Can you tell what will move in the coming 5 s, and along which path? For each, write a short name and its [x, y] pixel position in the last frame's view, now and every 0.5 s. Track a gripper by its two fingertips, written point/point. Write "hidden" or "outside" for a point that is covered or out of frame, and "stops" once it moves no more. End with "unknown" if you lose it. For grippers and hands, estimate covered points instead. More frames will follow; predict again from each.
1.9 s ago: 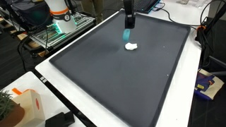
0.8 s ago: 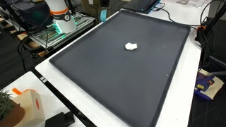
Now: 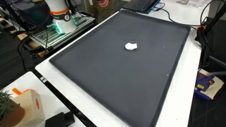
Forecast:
gripper: outside outside outside outside outside outside [123, 12]/[134, 4] [114, 31]/[124, 24] [114, 33]/[124, 25] [116, 38]/[126, 30] [119, 40]/[126, 32]

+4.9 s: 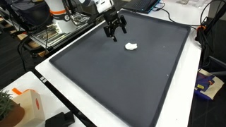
gripper: [117, 41]/[125, 33] [122, 38]/[129, 30] [123, 38]/[130, 30] [125, 37]/[132, 29] [127, 37]/[134, 29] [125, 38]/[133, 30] [127, 36]/[133, 28] [130, 34]/[136, 27] [132, 29]/[138, 21] [132, 32]/[139, 25] [133, 30]/[140, 24]

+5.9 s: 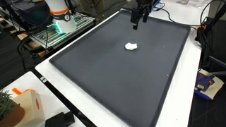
gripper: [135, 29]/[144, 23] [139, 31]/[148, 24] [139, 31]/[149, 24] [136, 30]/[146, 23] [137, 33]/[148, 26] [139, 34]/[151, 27] [140, 33]/[152, 26] [140, 31]/[151, 24] [142, 36]/[153, 29] [141, 43]/[151, 36] [140, 46]/[150, 39]

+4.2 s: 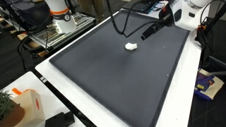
gripper: [142, 39]/[152, 32] [140, 45]/[150, 38] [140, 46]/[150, 39] [139, 46]/[150, 40] [147, 42]/[158, 33] [143, 38]/[156, 29] [143, 37]/[156, 28] [140, 44]/[152, 34] [133, 43]/[146, 32] [132, 41]/[146, 29] [132, 43]/[146, 31]

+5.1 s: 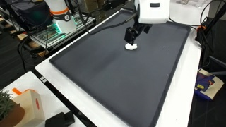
teal plastic scoop: hidden hidden hidden hidden hidden hidden hidden hidden [105, 7] hidden [112, 1]
gripper: [131, 44]/[144, 33] [127, 43]/[141, 31] [116, 39]/[126, 26] [113, 36]/[123, 24] [106, 32]/[116, 24] [100, 14]/[109, 8] [97, 8]/[105, 2] [96, 3]/outside outside outside outside

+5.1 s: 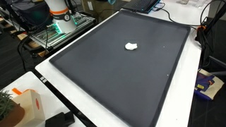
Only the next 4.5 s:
teal plastic scoop: [112, 1] [112, 2] [112, 2] [112, 2] [113, 2] [117, 3] [125, 5] [126, 9] [130, 25] [129, 36]
gripper: outside outside outside outside outside outside outside outside [133, 11]/[136, 9] [132, 26]/[135, 23]

